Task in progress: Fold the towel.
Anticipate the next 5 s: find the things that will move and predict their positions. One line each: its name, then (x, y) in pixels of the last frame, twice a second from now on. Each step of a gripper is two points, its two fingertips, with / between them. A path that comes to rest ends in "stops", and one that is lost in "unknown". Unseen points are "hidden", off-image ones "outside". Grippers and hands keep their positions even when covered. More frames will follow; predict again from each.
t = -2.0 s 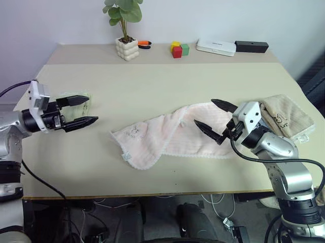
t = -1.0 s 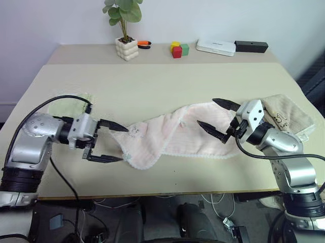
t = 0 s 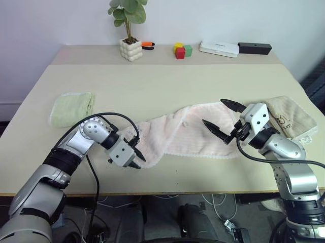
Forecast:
pink towel: (181, 134) (185, 132) (183, 132) (183, 132) (183, 132) (175, 112) (165, 87) (162, 105) (160, 122) (159, 133) (165, 126)
left gripper: (146, 162)/(141, 169) (150, 141)/(148, 143) (137, 132)/(137, 135) (131, 130)/(131, 133) (124, 128)/(125, 131) (114, 104)/(114, 107) (103, 78)/(103, 80) (109, 109)/(110, 112) (93, 128)/(94, 131) (82, 136)/(83, 139) (85, 116)/(87, 118)
right gripper: (220, 100)/(202, 119) (224, 90)/(205, 108) (224, 92)/(210, 104) (223, 97)/(214, 104) (221, 103)/(219, 105) (222, 91)/(220, 93) (222, 76)/(220, 78) (212, 102)/(209, 105) (228, 125)/(225, 128) (234, 146)/(231, 149) (243, 112)/(239, 115)

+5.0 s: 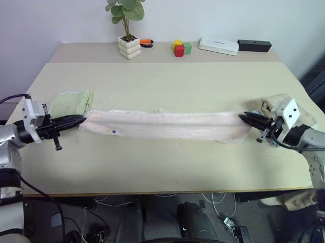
left gripper: (85, 116)/(87, 118) (95, 104)/(97, 106) (101, 104)/(103, 106) (97, 105)/(109, 117) (99, 98)/(112, 112) (109, 97)/(119, 107) (123, 101)/(128, 107) (131, 105)/(132, 106) (119, 104)/(120, 106) (130, 105)/(131, 107) (137, 109)/(138, 111)
right gripper: (243, 112)/(239, 115) (234, 116)/(229, 119) (232, 111)/(229, 114) (231, 114)/(227, 116) (235, 104)/(219, 118) (228, 103)/(215, 113) (215, 108)/(208, 113) (207, 113)/(205, 114) (224, 116)/(222, 117) (210, 119)/(208, 120) (200, 121)/(198, 123)

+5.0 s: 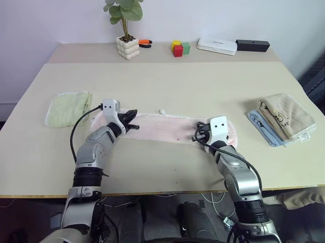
left gripper: (137, 109)/(138, 111) (127, 110)/(128, 112) (122, 107)/(124, 110) (123, 98)/(137, 108) (126, 104)/(136, 118) (127, 105)/(136, 120) (127, 105)/(136, 119) (128, 105)/(137, 119) (129, 105)/(138, 118) (131, 106)/(140, 120) (121, 103)/(125, 121)
right gripper: (200, 121)/(198, 123) (220, 121)/(218, 122) (234, 114)/(230, 116) (233, 114)/(215, 126) (236, 124)/(223, 144) (231, 126)/(220, 147) (228, 134)/(228, 142) (230, 136)/(234, 141) (244, 114)/(246, 133) (246, 101)/(229, 107) (244, 133)/(246, 145)

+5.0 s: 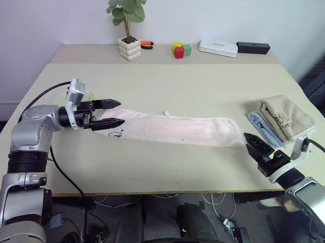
pink towel: (168, 129) (168, 129) (168, 129) (168, 129) (182, 130) (178, 130) (170, 129) (166, 129) stops
left gripper: (121, 103)/(125, 121) (119, 106)/(119, 127) (117, 110)/(114, 132) (118, 110)/(115, 132) (120, 110)/(117, 132) (120, 108)/(119, 129) (119, 107)/(118, 129) (119, 107)/(118, 130) (119, 107)/(119, 129) (120, 107)/(120, 129) (121, 106)/(122, 127)
right gripper: (244, 133)/(246, 145) (232, 137)/(233, 150) (234, 131)/(234, 147) (226, 131)/(227, 136) (244, 131)/(244, 135) (214, 121)/(215, 124) (188, 130)/(189, 132) (174, 131)/(175, 133) (176, 132)/(170, 138) (194, 91)/(181, 98) (192, 104)/(189, 106)

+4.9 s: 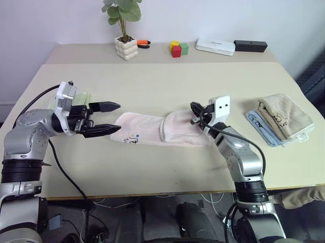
pink towel: (164, 130) (163, 131) (163, 131) (163, 131) (163, 131) (163, 131) (164, 131) (165, 131) (170, 129) (176, 127) (179, 128)
left gripper: (121, 106)/(121, 127) (122, 105)/(123, 127) (123, 104)/(125, 125) (120, 108)/(126, 122) (126, 120)/(123, 126) (115, 129)/(111, 144) (119, 129)/(116, 140) (123, 129)/(121, 136) (147, 120)/(145, 125) (179, 116)/(178, 118) (186, 116)/(189, 124)
right gripper: (193, 102)/(190, 103) (187, 115)/(185, 116) (177, 108)/(175, 110) (172, 114)/(167, 118) (199, 87)/(184, 107) (206, 99)/(195, 120) (209, 97)/(196, 118) (211, 95)/(198, 116) (222, 107)/(210, 129) (233, 119)/(222, 141) (233, 110)/(220, 131)

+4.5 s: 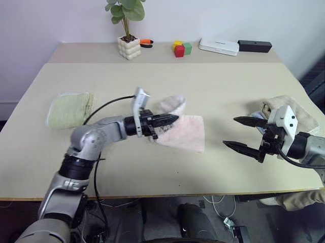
pink towel: (176, 127) (179, 128) (182, 129) stops
left gripper: (179, 116)/(178, 118) (186, 116)/(189, 124) (194, 116)/(200, 129) (189, 104)/(197, 114) (183, 103)/(184, 105) (180, 114)/(182, 115) (177, 116)/(180, 117) (169, 112)/(179, 114) (154, 104)/(154, 107) (154, 118)/(147, 124) (166, 123)/(159, 131)
right gripper: (233, 119)/(222, 141) (233, 110)/(220, 131) (232, 101)/(217, 121) (227, 91)/(212, 105) (202, 98)/(200, 100) (188, 117)/(186, 119) (196, 115)/(192, 116) (200, 109)/(190, 111) (210, 96)/(191, 104) (210, 97)/(190, 107) (209, 98)/(189, 108)

